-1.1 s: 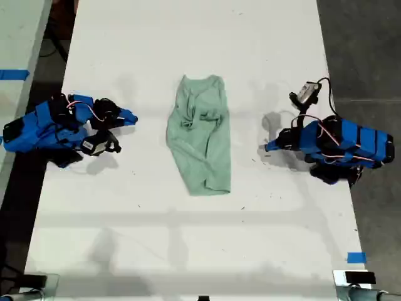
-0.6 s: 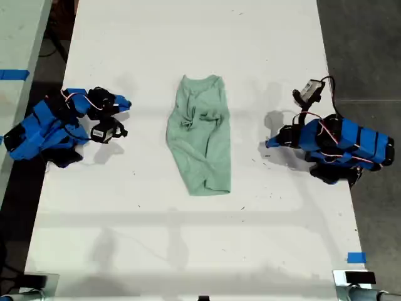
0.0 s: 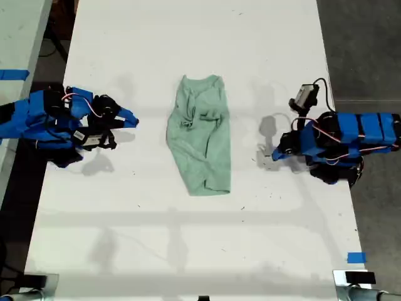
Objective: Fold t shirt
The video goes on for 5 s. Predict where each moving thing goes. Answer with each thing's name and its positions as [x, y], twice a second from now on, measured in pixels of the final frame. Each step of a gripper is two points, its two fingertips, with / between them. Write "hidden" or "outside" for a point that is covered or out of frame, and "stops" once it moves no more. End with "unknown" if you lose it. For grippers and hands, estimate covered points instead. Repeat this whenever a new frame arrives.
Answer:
light green t-shirt: [201, 134] [201, 134] [201, 134] [201, 134] [200, 134] [200, 135] [200, 135] [200, 128] [198, 114] [195, 106] [195, 105]
robot's left gripper: [137, 128]/[137, 128] [173, 147]/[173, 147] [183, 164]/[187, 163] [178, 174]/[187, 174] [184, 177]/[185, 177] [183, 177]/[183, 177] [183, 177]/[183, 177] [189, 161]/[190, 161] [183, 116]/[183, 116] [173, 95]/[173, 95] [166, 89]/[175, 87]
robot's right gripper: [276, 158]/[275, 158] [246, 163]/[246, 163] [235, 169]/[232, 169] [231, 170]/[222, 171] [231, 170]/[222, 171] [232, 180]/[221, 182] [225, 184]/[223, 184] [220, 172]/[220, 172] [212, 125]/[211, 125] [220, 93]/[219, 93] [227, 98]/[211, 98]

